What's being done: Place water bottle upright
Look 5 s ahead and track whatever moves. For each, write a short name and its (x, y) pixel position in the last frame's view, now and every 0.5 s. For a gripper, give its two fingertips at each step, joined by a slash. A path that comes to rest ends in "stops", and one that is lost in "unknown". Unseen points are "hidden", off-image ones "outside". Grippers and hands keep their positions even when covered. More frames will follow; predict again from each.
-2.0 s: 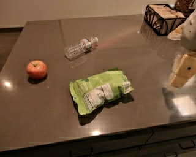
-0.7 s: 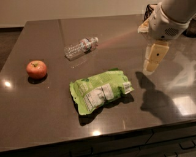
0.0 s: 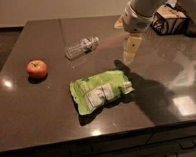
clear plastic water bottle: (81, 48) (81, 48) (81, 48) (81, 48) (81, 48) (81, 48) (81, 48) (81, 46) (81, 41) (85, 33) (88, 34)
robot gripper: (126, 63)/(115, 26) (114, 58)/(100, 25) (102, 55)/(85, 26) (95, 54)/(74, 29) (90, 55)/(66, 33) (88, 55)/(66, 35) (88, 55)/(71, 38) (86, 51)/(76, 40) (87, 45)/(76, 35) (92, 37)/(80, 28) (94, 39)/(82, 31)

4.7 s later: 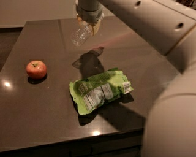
clear plastic water bottle: (86, 30) (88, 37) (87, 38) (86, 35) (87, 30) (86, 22) (86, 17) (86, 14) (87, 13) (88, 14) (89, 15)
robot gripper: (93, 35)/(81, 26) (95, 41)/(82, 33) (94, 42)/(81, 33) (93, 39)/(79, 31) (93, 34)/(79, 27) (92, 27)/(79, 20) (91, 20)/(79, 16) (90, 13)/(79, 13) (90, 13)/(80, 14) (91, 14)/(81, 15) (92, 16)/(82, 17)

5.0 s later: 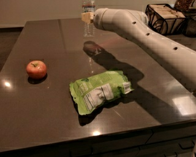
clear plastic water bottle: (89, 15) (92, 17) (92, 19) (92, 22) (92, 24) (92, 26) (92, 27) (94, 27) (98, 27) (99, 25) (99, 25)
robot gripper: (92, 16)/(82, 17) (94, 17)/(85, 18) (95, 19)/(86, 20) (96, 22)/(86, 22) (96, 24)/(86, 25) (96, 25)/(86, 27) (96, 27)/(86, 28) (99, 26)/(87, 28) (103, 26)/(92, 28) (104, 24)/(92, 26) (104, 24)/(92, 26)

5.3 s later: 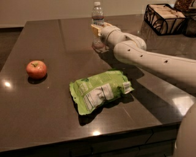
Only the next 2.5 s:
clear plastic water bottle: (98, 25) (98, 26) (98, 27) (98, 27) (98, 30) (100, 32)
robot gripper: (104, 24)/(92, 26) (103, 25)/(91, 28) (104, 26)/(92, 29) (104, 26)/(91, 30) (108, 26)/(86, 33) (113, 25)/(82, 36)

